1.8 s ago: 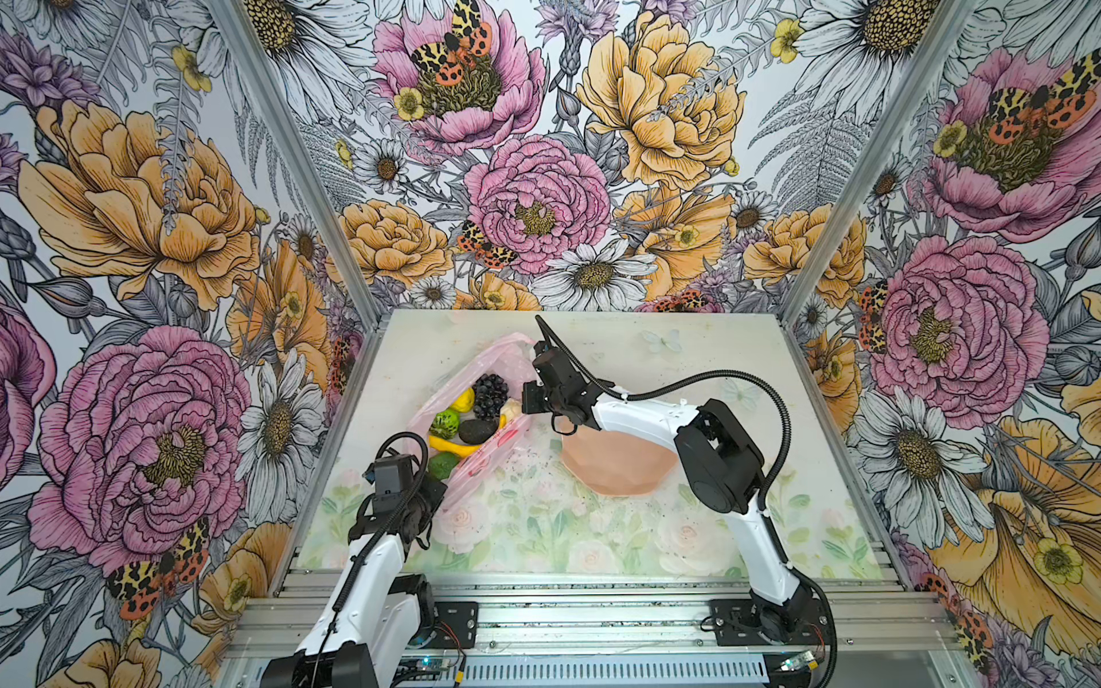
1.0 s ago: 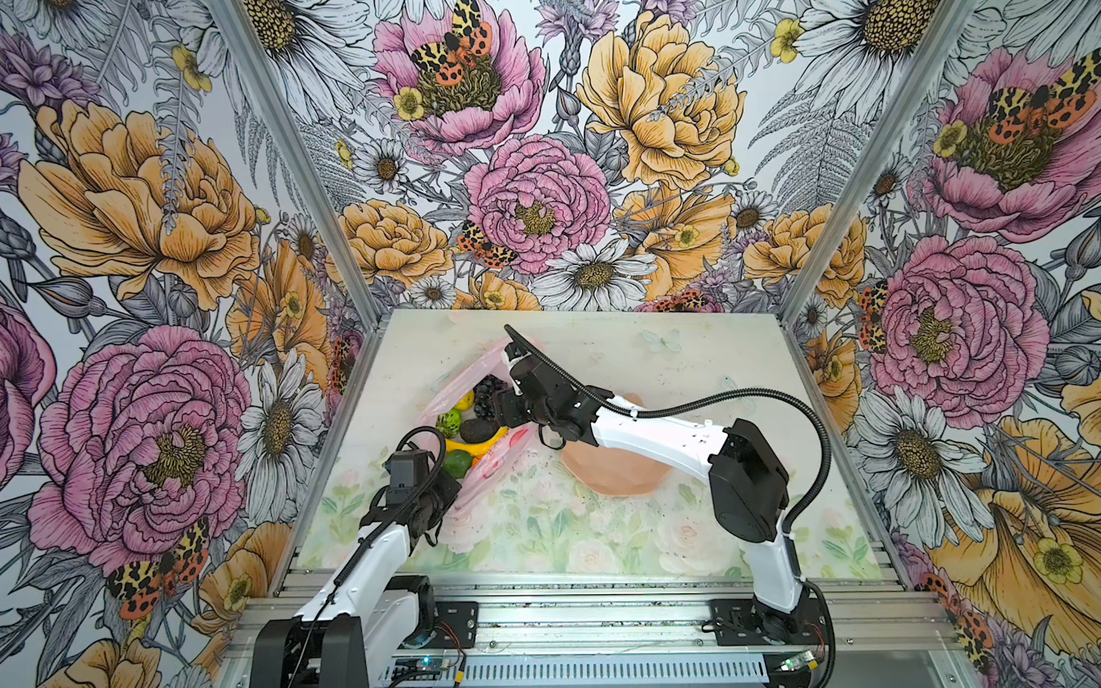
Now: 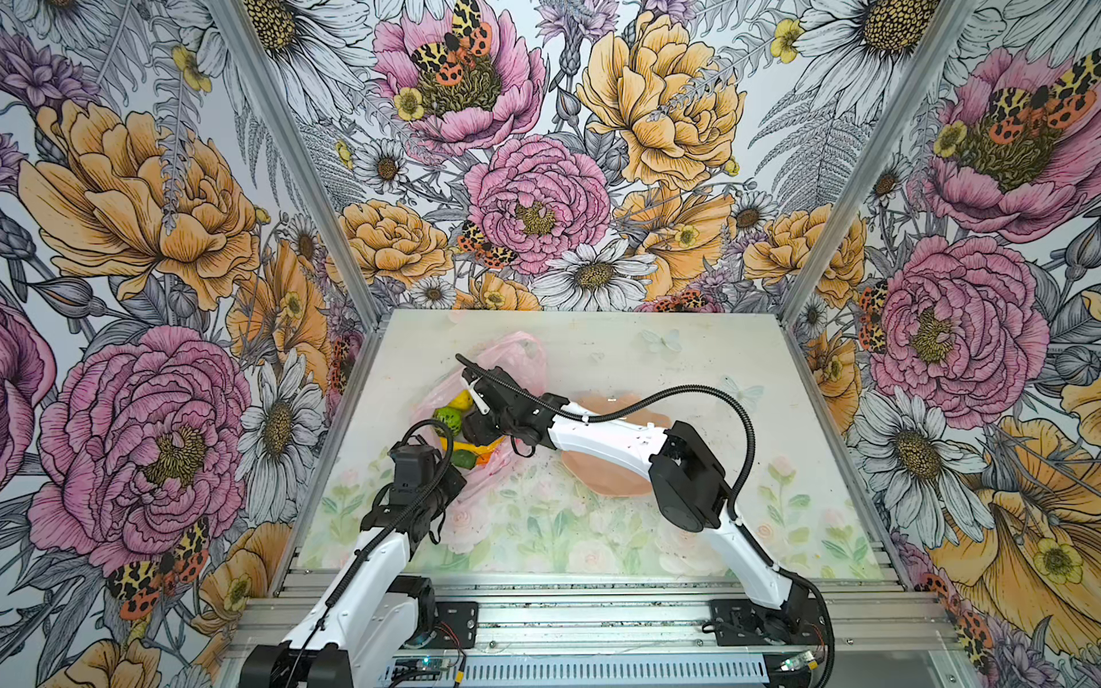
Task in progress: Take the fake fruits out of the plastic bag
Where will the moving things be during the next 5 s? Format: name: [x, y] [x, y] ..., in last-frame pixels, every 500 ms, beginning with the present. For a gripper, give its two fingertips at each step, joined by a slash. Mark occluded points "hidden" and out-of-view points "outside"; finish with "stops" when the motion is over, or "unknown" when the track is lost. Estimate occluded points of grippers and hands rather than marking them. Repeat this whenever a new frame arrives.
dark avocado: [478, 432] [478, 433] [478, 433] [478, 431] [485, 417] [512, 404] [580, 408] [604, 431] [621, 448] [625, 455] [627, 457]
right gripper: [466, 423]/[480, 445] [466, 426]/[481, 448] [466, 428]/[483, 450] [466, 426]/[483, 447] [473, 413]/[491, 434] [501, 400]/[519, 423] [569, 402]/[585, 427] [594, 426]/[607, 448] [610, 442]/[623, 463] [612, 445]/[629, 468] [602, 431]/[614, 455]

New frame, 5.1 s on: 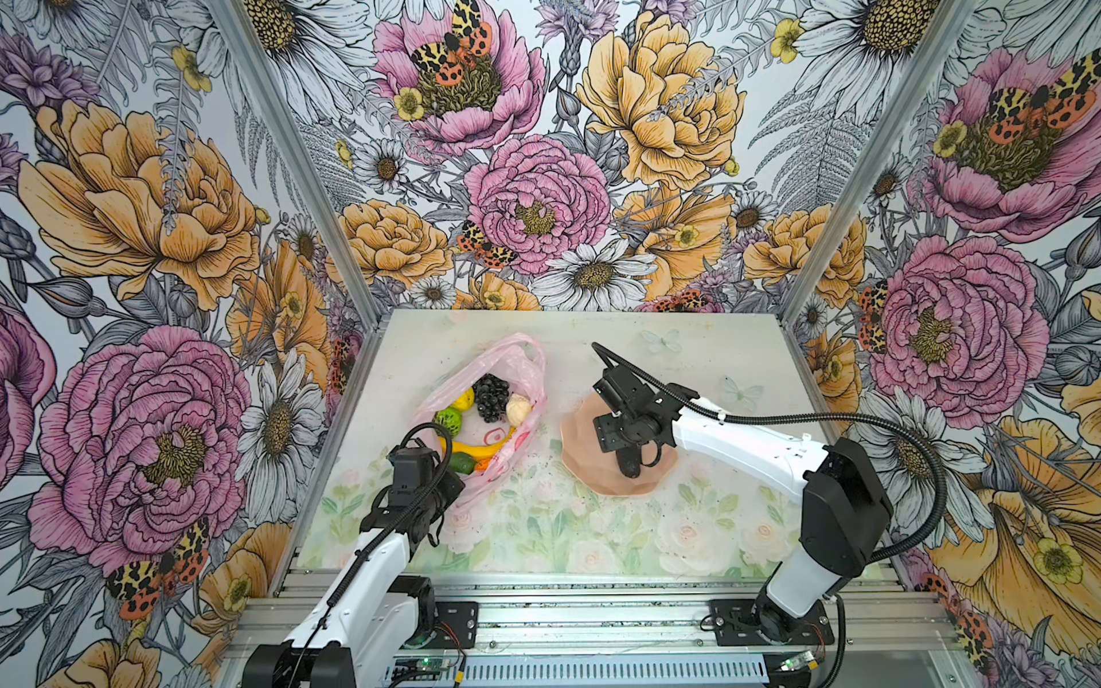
right gripper: [599, 427]/[609, 451] [502, 418]/[514, 442] [475, 423]/[490, 448] [461, 442]/[477, 466] [448, 461]/[464, 483] [441, 470]/[458, 490] [443, 463]/[461, 482] [445, 457]/[464, 478] [451, 454]/[468, 475] [459, 447]/[477, 468] [460, 442]/[477, 464]

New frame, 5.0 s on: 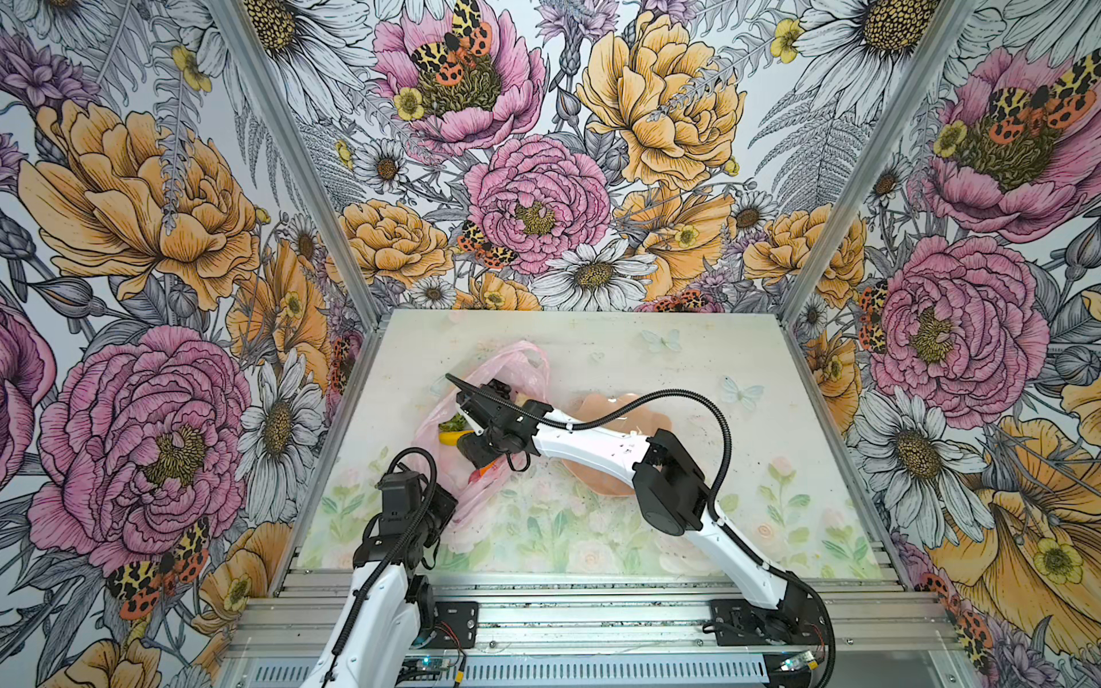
smooth green avocado: hidden [468, 413] [575, 408] [596, 429] [599, 444] [604, 448] [605, 449] [607, 451] [607, 451] hidden hidden
small orange: [485, 468] [487, 464] [487, 464] [487, 464] [487, 464] [487, 464] [491, 464] [498, 462] stops
left gripper: [442, 495]/[449, 501] [446, 494]/[452, 499] [444, 488]/[451, 493] [444, 487]/[451, 492] [444, 487]/[451, 492] [444, 487]/[451, 492] [448, 487]/[455, 492] [459, 485]/[466, 490] [458, 473]/[465, 478] [439, 447]/[446, 452] [435, 431]/[442, 437]
right gripper: [459, 444]/[477, 466] [466, 415]/[483, 437] [568, 404]/[582, 428] [586, 424]/[599, 448] [590, 437]/[600, 462] [594, 439]/[603, 465] [590, 435]/[598, 461] [569, 423]/[578, 449] [501, 431]/[513, 457] [490, 464]/[504, 490] [496, 465]/[510, 491]

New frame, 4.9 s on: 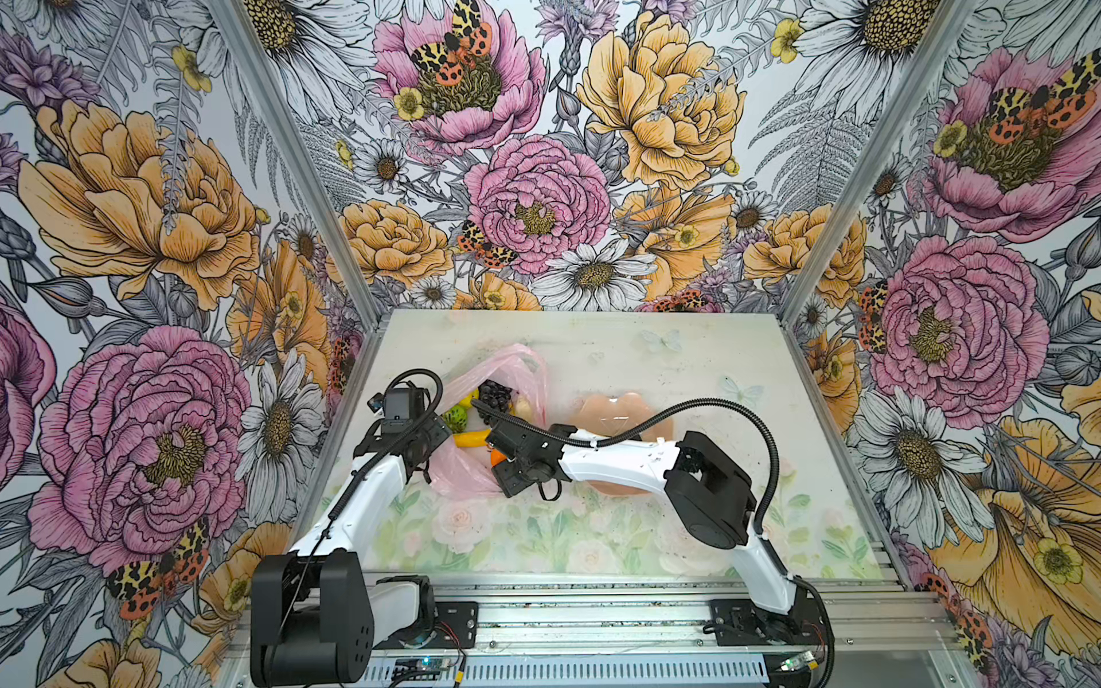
bumpy green fruit: [452, 418] [454, 425] [458, 440] [456, 445] [454, 445] [454, 444] [457, 442] [469, 445] [482, 453] stops
yellow lemon: [468, 401] [471, 406] [477, 416] hidden hidden hidden hidden [480, 430] [481, 437] stops
yellow banana: [480, 435] [478, 440] [485, 452] [487, 456] [485, 459] stops
small orange: [499, 456] [507, 454] [520, 452] [521, 461] [520, 464] [518, 464] [518, 463] [518, 463] [518, 466] hidden hidden
left gripper: [435, 427]/[442, 432] [435, 451]/[442, 456] [442, 475]/[449, 480] [440, 487]/[447, 492] [440, 488]/[447, 494] [437, 490]/[444, 495] [432, 490]/[439, 495] [429, 483]/[436, 488] stops
right gripper: [495, 470]/[509, 495] [497, 445]/[511, 471] [458, 427]/[466, 452] [447, 425]/[454, 452] [441, 431]/[446, 457] [440, 432]/[446, 458] [445, 430]/[452, 456] [459, 436]/[467, 462] [470, 444]/[479, 470] stops

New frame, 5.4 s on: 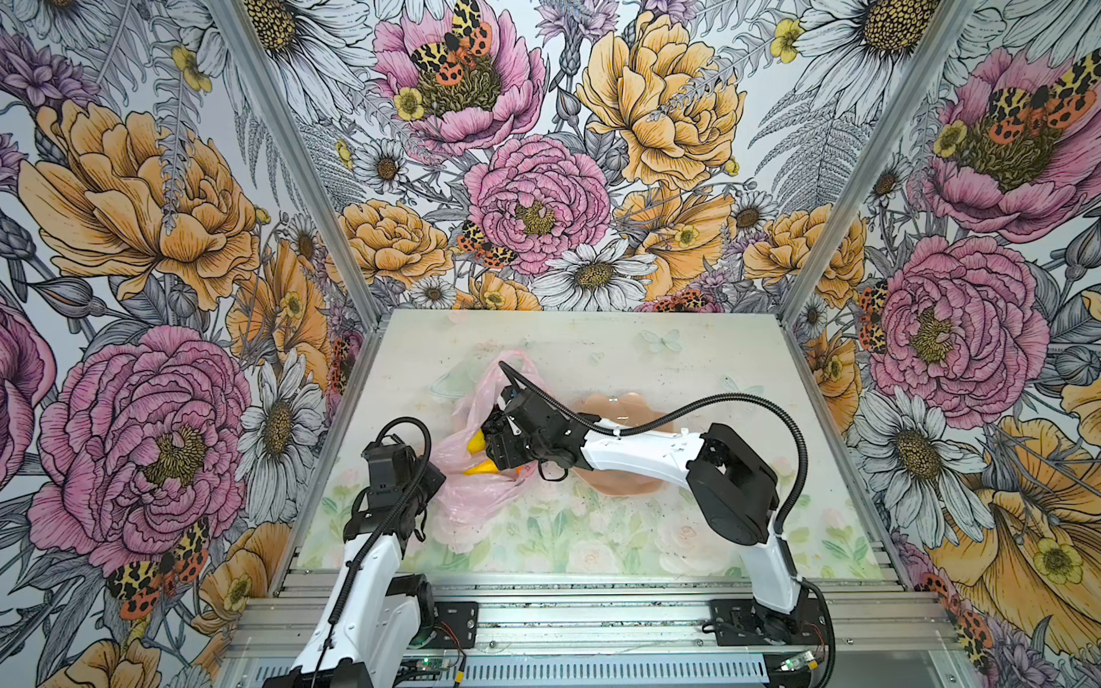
bumpy green fruit: [499, 439] [569, 411] [603, 446] [629, 474] [627, 467] [626, 461] [626, 463] [626, 463] [626, 463] hidden hidden
right gripper: [487, 435]/[499, 464] [561, 401]/[568, 428] [592, 432]/[598, 459] [616, 456]/[621, 482] [609, 449]/[616, 475] [605, 441]/[612, 467] [588, 434]/[595, 462] [514, 424]/[525, 453] [474, 435]/[486, 461] [452, 428]/[463, 454] [456, 426]/[467, 452]

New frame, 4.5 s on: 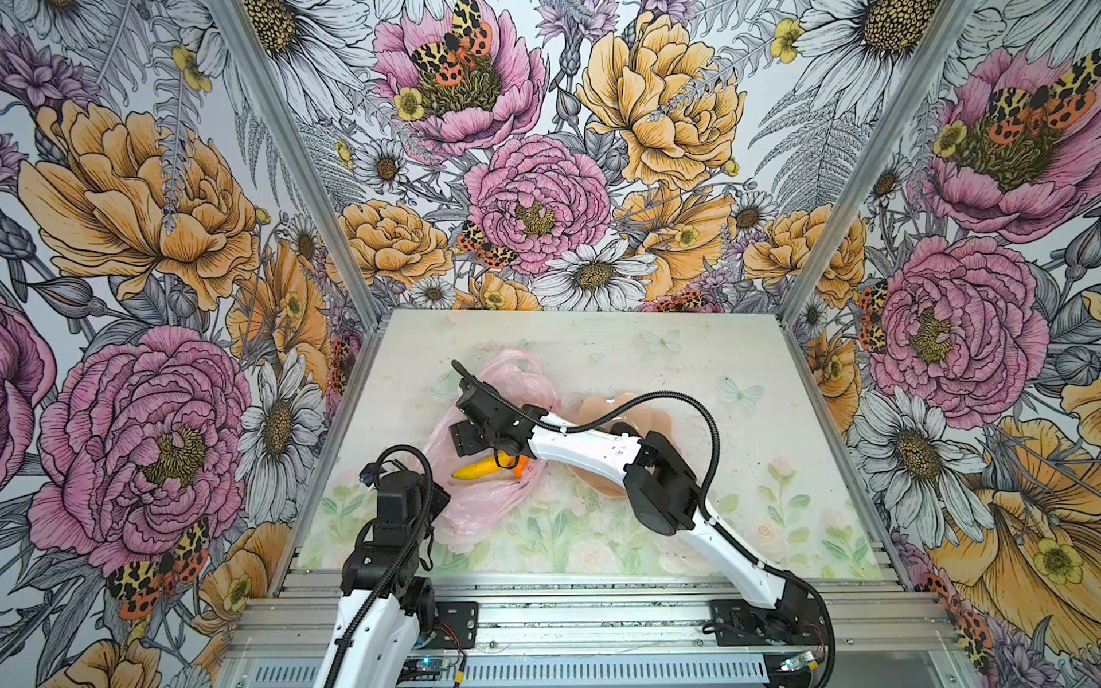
yellow lemon: [470, 437] [472, 433] [475, 428] [492, 423] [568, 412] [622, 406] [641, 416] [638, 433] [638, 438] hidden hidden
left gripper: [435, 494]/[442, 499] [432, 484]/[438, 490] [428, 475]/[435, 480] [425, 467]/[432, 472] [427, 463]/[433, 468] [427, 463]/[433, 468] [427, 463]/[433, 468] [427, 463]/[433, 468] [427, 463]/[433, 468] [435, 463]/[442, 468] [448, 462]/[455, 467]
right gripper: [452, 428]/[463, 454] [456, 426]/[467, 452] [460, 423]/[471, 449] [478, 419]/[490, 445] [556, 408]/[566, 436] [610, 400]/[618, 428] [628, 406]/[635, 432] [621, 419]/[630, 443] [614, 422]/[624, 447] [573, 419]/[585, 446] [518, 416]/[532, 443]

